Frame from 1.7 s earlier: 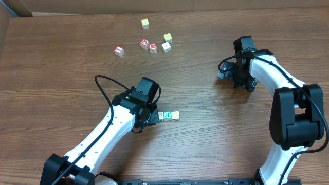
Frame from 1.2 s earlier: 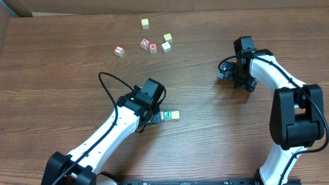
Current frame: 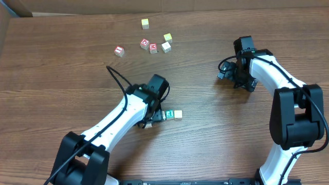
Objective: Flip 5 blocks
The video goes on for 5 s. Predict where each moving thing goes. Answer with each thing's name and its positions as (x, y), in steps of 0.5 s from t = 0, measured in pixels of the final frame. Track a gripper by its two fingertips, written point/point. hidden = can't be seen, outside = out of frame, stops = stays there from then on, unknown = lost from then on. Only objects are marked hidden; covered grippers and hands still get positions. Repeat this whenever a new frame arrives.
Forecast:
white number block: (147, 123) (147, 123) hidden hidden hidden (149, 118) (149, 118) stops
robot's left gripper: (137, 120)/(154, 117) (141, 105)/(141, 105) (138, 127)/(138, 127) (144, 126)/(144, 126) (147, 128)/(147, 128) (141, 117)/(141, 117) (138, 123)/(138, 123) (141, 117)/(141, 117) stops

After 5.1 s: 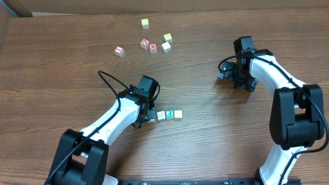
robot's left gripper: (143, 116)/(143, 116) (147, 115)/(147, 115) (147, 114)/(147, 114) (139, 97)/(140, 97) (95, 58)/(105, 54) (88, 66)/(106, 58) (91, 68)/(109, 60) (88, 53)/(111, 46) (97, 52)/(120, 51) (104, 44)/(124, 48) (110, 46)/(127, 50)

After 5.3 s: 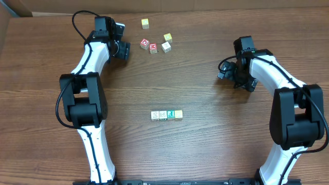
red letter I block: hidden hidden hidden hidden hidden (122, 62) (132, 89) (137, 110) (142, 116) stops
robot's left gripper: (112, 47)/(127, 50) (118, 51)/(126, 52) (118, 51)/(126, 52) (119, 50)/(125, 50) (117, 48)/(121, 48) (123, 59)/(127, 59) (129, 88)/(134, 88) (136, 113)/(140, 112) (140, 115)/(144, 114) (139, 117)/(145, 116) (138, 116)/(145, 115)

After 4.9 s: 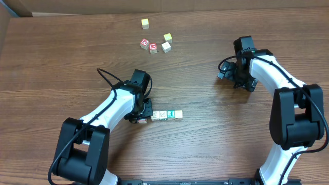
robot's left gripper: (138, 117)/(146, 115) (135, 103)/(142, 101) (131, 123)/(131, 123) (134, 123)/(134, 123) (137, 120)/(137, 120) (139, 117)/(140, 117) (140, 115)/(141, 115) (140, 112)/(140, 112) (135, 90)/(135, 90) (131, 87)/(131, 87) (135, 100)/(135, 100)

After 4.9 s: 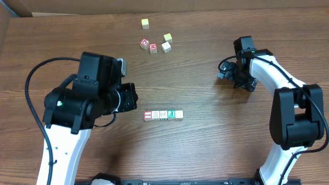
robot's left gripper: (134, 98)/(134, 98) (136, 99)/(136, 99) (137, 100)/(137, 100) (136, 97)/(136, 97) (136, 96)/(136, 96) (135, 94)/(135, 94) (139, 100)/(139, 100) (135, 104)/(135, 104) (137, 110)/(137, 110) (133, 108)/(133, 108) (136, 113)/(136, 113)
robot's right gripper: (222, 76)/(243, 86) (221, 69)/(242, 79) (214, 79)/(214, 80) (229, 60)/(229, 60) (223, 72)/(223, 72) (199, 81)/(199, 81) (202, 88)/(202, 88) (199, 102)/(199, 102) (196, 111)/(196, 111) (189, 113)/(189, 113) (188, 113)/(188, 113)

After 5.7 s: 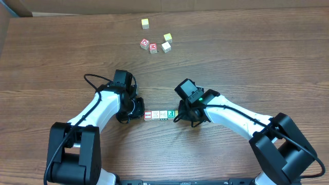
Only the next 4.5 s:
robot's right gripper: (186, 115)/(186, 115) (184, 115)/(184, 115) (183, 114)/(183, 114) (183, 114)/(184, 114) (185, 114)/(185, 114) (184, 113)/(184, 113) (182, 109)/(182, 109) stops

